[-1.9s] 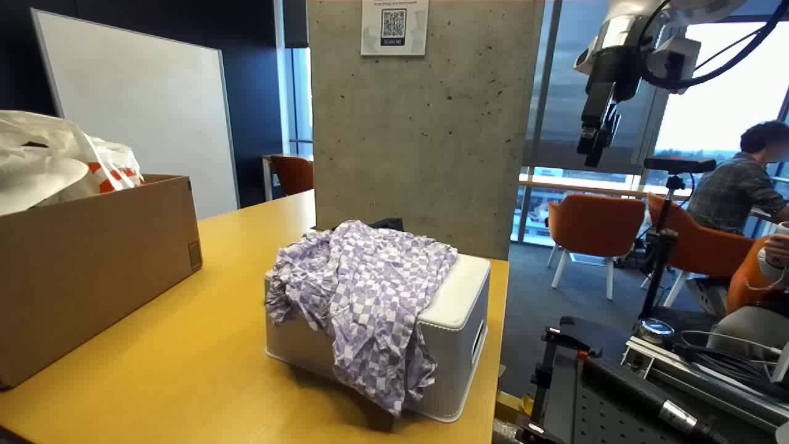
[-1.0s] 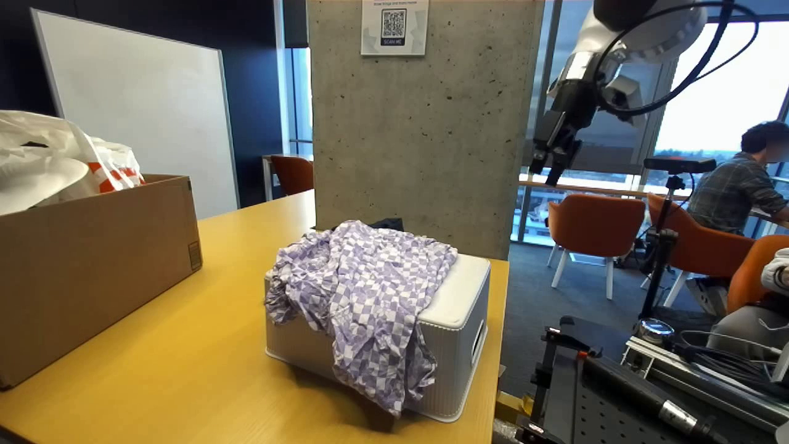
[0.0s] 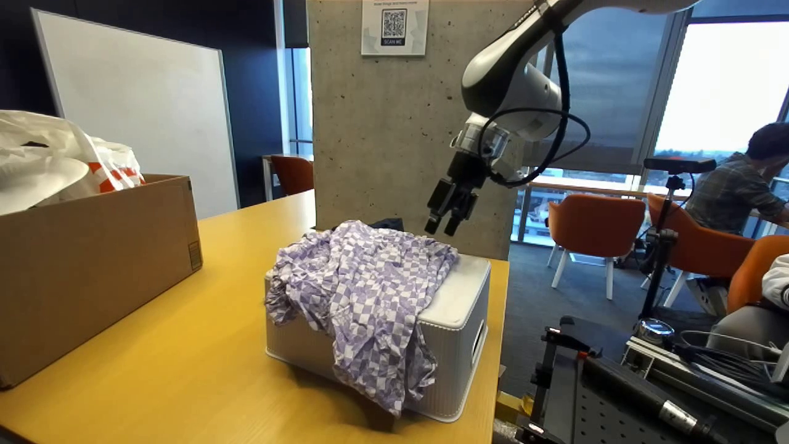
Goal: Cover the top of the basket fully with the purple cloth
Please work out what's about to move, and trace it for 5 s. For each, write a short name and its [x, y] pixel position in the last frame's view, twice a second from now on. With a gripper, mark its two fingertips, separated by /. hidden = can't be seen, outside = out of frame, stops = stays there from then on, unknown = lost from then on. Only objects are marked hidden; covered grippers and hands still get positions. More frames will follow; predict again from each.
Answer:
purple checkered cloth: [366, 297] [366, 298] [365, 298] [366, 294] [370, 280] [373, 267] [380, 267] [384, 251] [429, 202] [450, 190] [426, 194]
gripper: [448, 235]/[431, 234] [423, 242]/[405, 244] [412, 247]/[401, 249] [413, 240]/[412, 240] [409, 200]/[409, 200] [403, 126]/[403, 125] [411, 125]/[411, 125] [422, 98]/[421, 98] [455, 82]/[454, 82] [454, 87]/[453, 87] [413, 123]/[412, 123]

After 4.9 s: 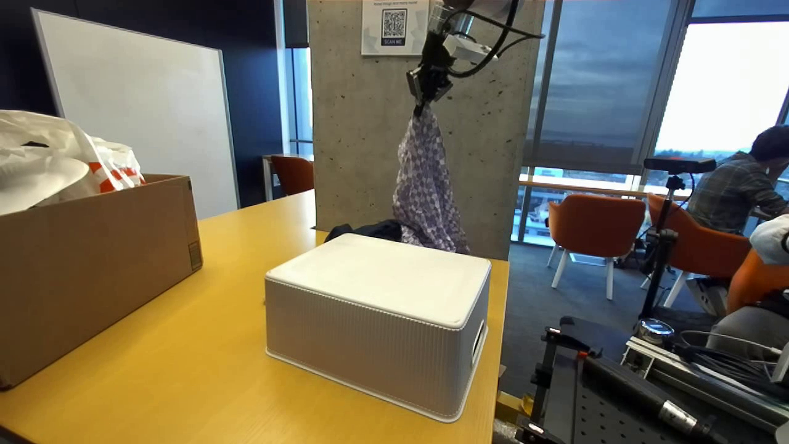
purple checkered cloth: [427, 194] [424, 195] [423, 242] [422, 293] [422, 305] stops
gripper: [420, 115]/[419, 115] [412, 119]/[412, 119] [377, 144]/[376, 144] [374, 206]/[361, 207] [453, 176]/[425, 173] [505, 196]/[479, 195] [494, 239]/[468, 242] [474, 250]/[456, 255] [461, 260]/[449, 264] [456, 266]/[449, 270] [453, 272]/[452, 273]

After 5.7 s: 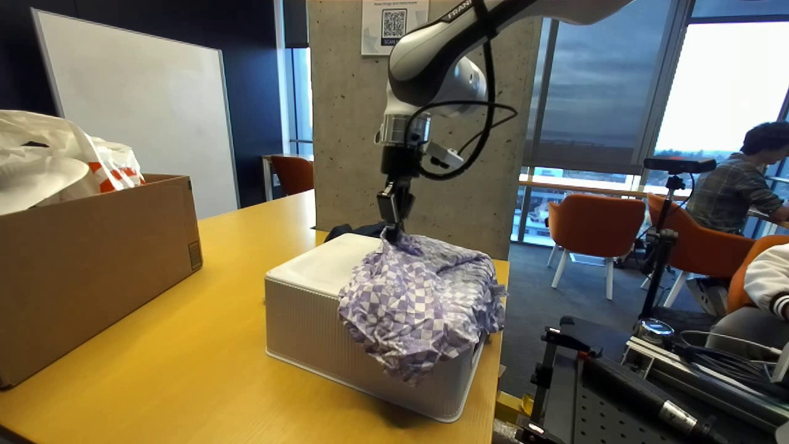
purple checkered cloth: [420, 300] [415, 292] [392, 289] [384, 294] stops
gripper: [393, 241]/[393, 241] [335, 245]/[334, 245] [288, 229]/[287, 229] [279, 250]/[279, 250] [277, 234]/[263, 239] [322, 166]/[290, 169] [386, 152]/[356, 154] [425, 195]/[403, 199] [439, 242]/[424, 252] [438, 239]/[424, 249] [428, 219]/[418, 233]

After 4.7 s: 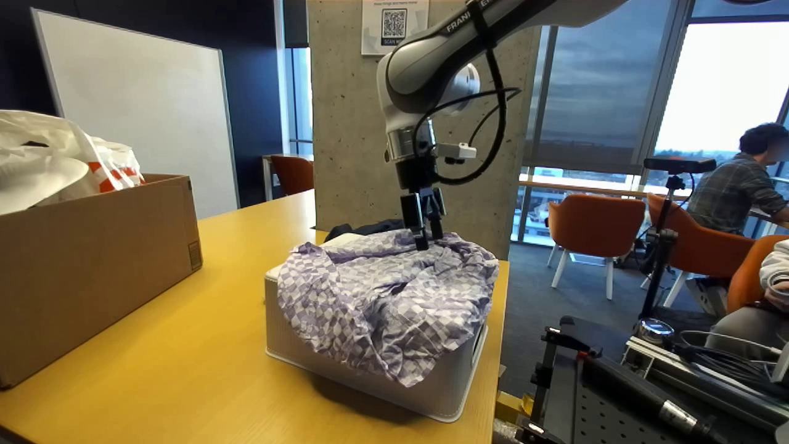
gripper: [438, 239]/[425, 250] [424, 201]/[417, 217] [417, 207]/[423, 224] [407, 222]/[418, 241] [410, 225]/[421, 244] [420, 233]/[426, 243] [422, 239]/[423, 239] [399, 220]/[399, 220] [377, 212]/[377, 213] [368, 212]/[368, 212] [369, 196]/[370, 204]

